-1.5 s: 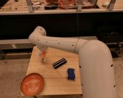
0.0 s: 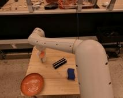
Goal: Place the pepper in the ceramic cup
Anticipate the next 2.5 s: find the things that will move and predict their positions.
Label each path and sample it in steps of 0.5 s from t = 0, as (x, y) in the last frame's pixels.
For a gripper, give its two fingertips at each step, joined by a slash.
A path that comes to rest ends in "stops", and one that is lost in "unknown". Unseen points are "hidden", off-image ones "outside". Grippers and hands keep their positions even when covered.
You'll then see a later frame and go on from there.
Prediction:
robot's right gripper: (44, 53)/(43, 53) (43, 53)/(43, 53) (43, 53)/(42, 53) (42, 54)/(41, 54) (43, 54)/(39, 54) (44, 54)/(38, 54)

